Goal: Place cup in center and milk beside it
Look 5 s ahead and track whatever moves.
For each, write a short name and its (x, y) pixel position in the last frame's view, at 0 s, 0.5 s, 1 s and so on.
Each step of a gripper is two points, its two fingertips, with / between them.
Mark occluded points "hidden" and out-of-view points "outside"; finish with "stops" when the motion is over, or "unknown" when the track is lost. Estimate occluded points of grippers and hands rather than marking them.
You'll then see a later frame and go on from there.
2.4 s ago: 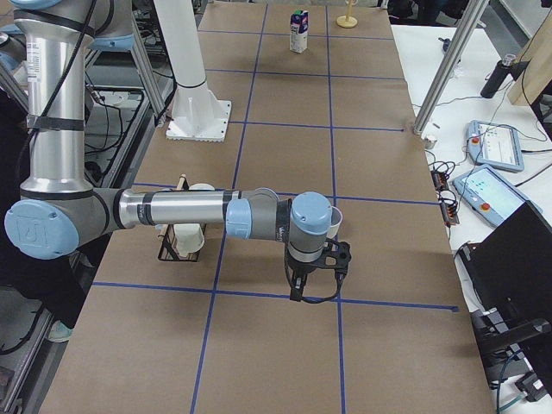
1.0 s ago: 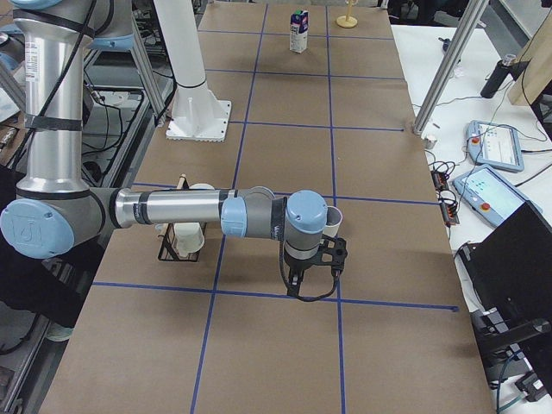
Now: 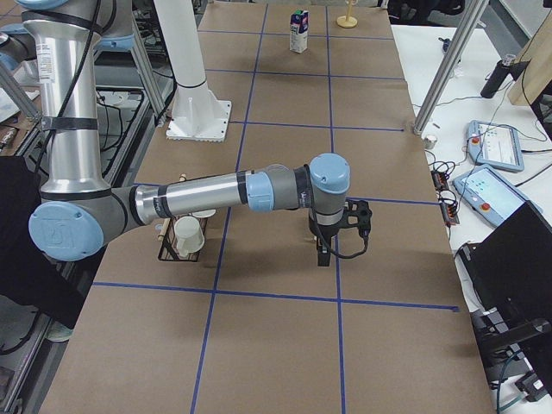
white cup with handle: (328, 224) (328, 224) (328, 224) (328, 224) (333, 216) (340, 203) (346, 185) (344, 141) (338, 118) (331, 119) (332, 121)
right gripper: (323, 266)/(324, 256) (336, 233)/(333, 224) (339, 230)/(334, 221) (341, 232)/(335, 222) (346, 223)/(341, 214) (354, 209)/(348, 201) (359, 189)/(354, 183) (353, 143)/(350, 137) (343, 118)/(342, 113) (338, 120)/(339, 115) (347, 128)/(349, 122)

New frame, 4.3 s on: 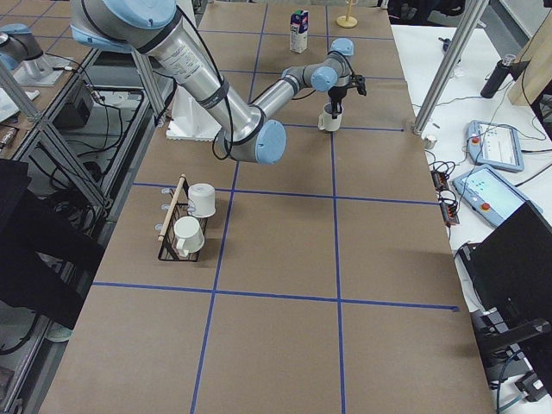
blue and white milk carton: (298, 32) (298, 32) (298, 32) (298, 32) (298, 32) (298, 32) (298, 32) (299, 32) (308, 33) (317, 35) (329, 57)
right gripper: (335, 117)/(335, 112) (344, 125)/(345, 120) (353, 133)/(355, 128) (350, 163)/(353, 158) (349, 170)/(352, 165) (348, 175)/(351, 170) (348, 179)/(350, 173) stops
left gripper: outside outside outside (298, 7)/(298, 3) (297, 9)/(299, 6) (296, 12)/(300, 9) (296, 14)/(300, 11) (298, 16)/(301, 12) (309, 17)/(312, 13) (321, 18)/(323, 13) (334, 39)/(335, 35)

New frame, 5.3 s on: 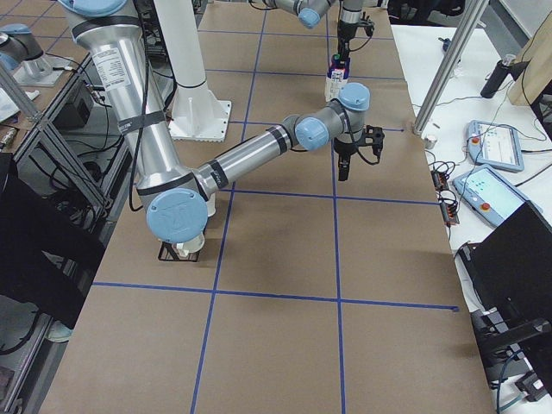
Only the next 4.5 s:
blue and white milk carton: (336, 79) (335, 93) (334, 98) stops
right gripper: (342, 181)/(345, 176) (342, 182)/(344, 177) (343, 194)/(346, 189) (347, 213)/(349, 207) (350, 231)/(352, 225) (341, 256)/(344, 249) (330, 281)/(332, 275) (322, 295)/(324, 288) (316, 300)/(319, 293) (310, 304)/(314, 298)
left gripper: (342, 61)/(342, 57) (340, 77)/(341, 72) outside outside outside outside outside outside outside outside

